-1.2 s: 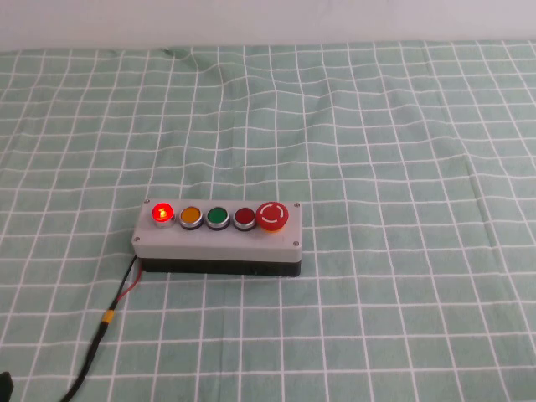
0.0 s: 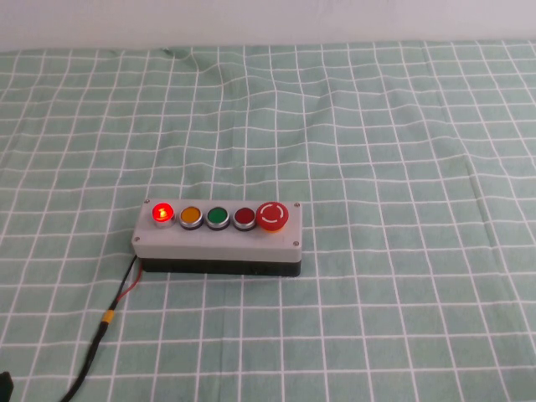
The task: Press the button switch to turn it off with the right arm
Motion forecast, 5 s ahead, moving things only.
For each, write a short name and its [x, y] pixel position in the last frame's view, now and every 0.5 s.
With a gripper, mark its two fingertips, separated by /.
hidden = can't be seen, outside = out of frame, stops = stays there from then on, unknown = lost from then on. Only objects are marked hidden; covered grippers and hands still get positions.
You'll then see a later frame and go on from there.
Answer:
right gripper: outside outside outside outside outside outside [507, 121]/[505, 140] [377, 135]/[381, 151] [221, 165]/[231, 179] [163, 193]/[173, 204] [143, 188]/[153, 198]

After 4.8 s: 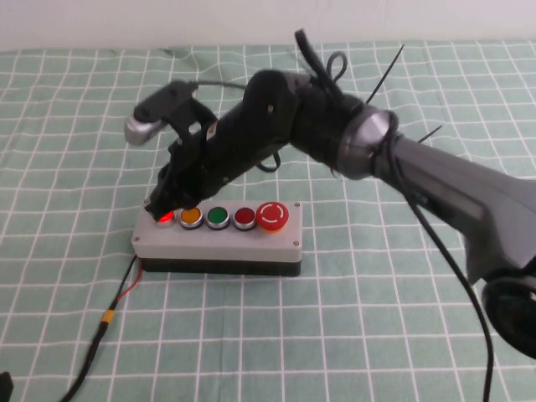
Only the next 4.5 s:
right gripper: [148, 209]/[157, 218] [136, 157]/[146, 168] [245, 20]/[265, 41] [404, 38]/[465, 84] outside outside outside outside outside outside

